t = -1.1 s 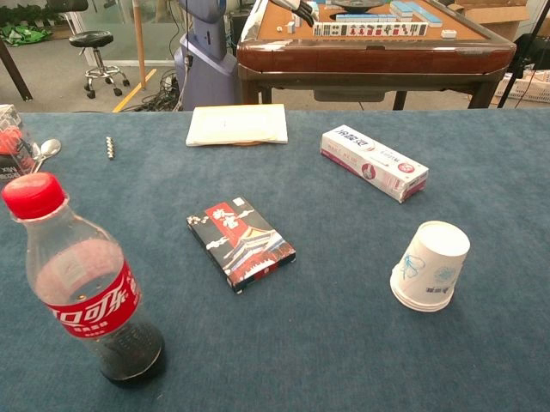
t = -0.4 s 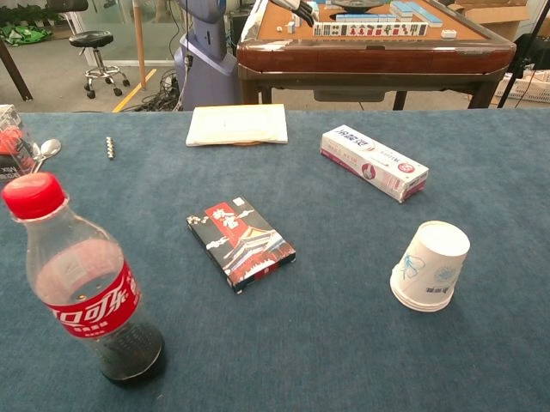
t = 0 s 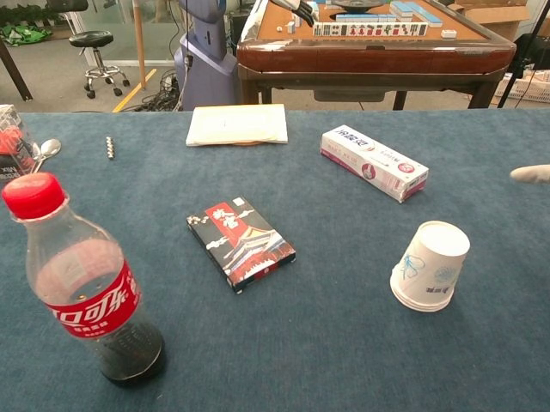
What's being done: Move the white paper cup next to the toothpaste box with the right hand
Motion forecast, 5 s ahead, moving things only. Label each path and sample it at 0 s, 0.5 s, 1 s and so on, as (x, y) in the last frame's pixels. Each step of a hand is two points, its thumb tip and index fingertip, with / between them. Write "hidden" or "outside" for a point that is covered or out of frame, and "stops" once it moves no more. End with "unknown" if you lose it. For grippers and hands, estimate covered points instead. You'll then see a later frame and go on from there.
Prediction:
white paper cup: (429, 267) (429, 267) (425, 266) (404, 250) (379, 234) (366, 221) (351, 205) (339, 195) (331, 187) stops
right robot hand: (548, 292)/(511, 174) (464, 293)/(404, 189) (442, 291)/(388, 195) (421, 279)/(373, 185) (390, 266)/(349, 173) (376, 250)/(339, 161) (358, 234)/(327, 154) (345, 223)/(317, 143) (336, 215)/(309, 134) (365, 211)/(329, 123) (430, 209)/(381, 115)

